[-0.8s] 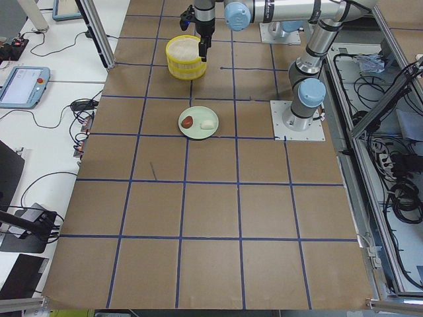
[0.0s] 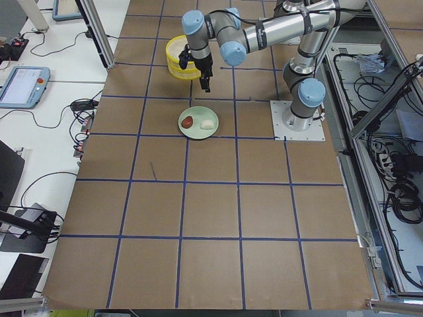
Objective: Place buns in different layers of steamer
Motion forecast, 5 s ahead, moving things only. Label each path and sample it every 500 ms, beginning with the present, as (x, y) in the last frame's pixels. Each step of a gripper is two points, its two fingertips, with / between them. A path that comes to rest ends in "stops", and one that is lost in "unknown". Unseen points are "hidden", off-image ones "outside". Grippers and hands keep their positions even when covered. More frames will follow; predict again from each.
white bun: (208, 124) (208, 124) (207, 124) (207, 124) (202, 101) (195, 74) (185, 58) (181, 60) (178, 63) hidden hidden
yellow steamer layer: (185, 53) (185, 53) (185, 53) (186, 52) (186, 38) (187, 20) (190, 7) (190, 8) (189, 11) (187, 20) (185, 36)
right gripper: (208, 92)/(206, 87) (203, 116)/(201, 111) (202, 121)/(200, 116) (202, 123)/(200, 119) (198, 101)/(197, 97) (192, 74)/(191, 70) (183, 58)/(183, 54) (181, 61)/(183, 57) (181, 74)/(183, 70) (182, 107)/(185, 101) (183, 118)/(186, 112)
left gripper: outside (189, 16)/(188, 11) (187, 26)/(187, 21) (186, 36)/(186, 33) (185, 25)/(185, 22) (186, 11)/(186, 8) outside outside outside (185, 7)/(185, 4) (185, 23)/(185, 20)

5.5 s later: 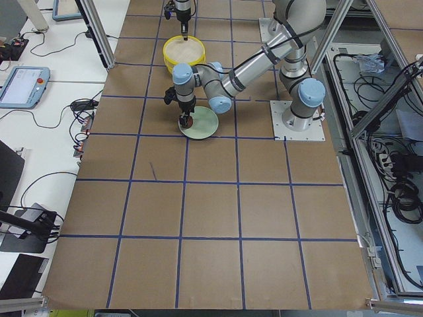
reddish-brown bun: (187, 122) (187, 122) (184, 99) (181, 74) (181, 61) (182, 49) (184, 46) (189, 54) (191, 57) stops
right gripper: (184, 127)/(188, 121) (186, 127)/(188, 121) (184, 103)/(186, 98) (182, 77)/(183, 73) (182, 64)/(184, 60) (183, 52)/(185, 48) (183, 47)/(186, 43) (184, 50)/(187, 45) (189, 53)/(191, 47) (196, 56)/(197, 50) (204, 59)/(204, 52)
left gripper: (185, 40)/(185, 37) (184, 36)/(184, 32) (183, 34)/(183, 30) (183, 32)/(183, 27) outside outside outside outside outside outside outside

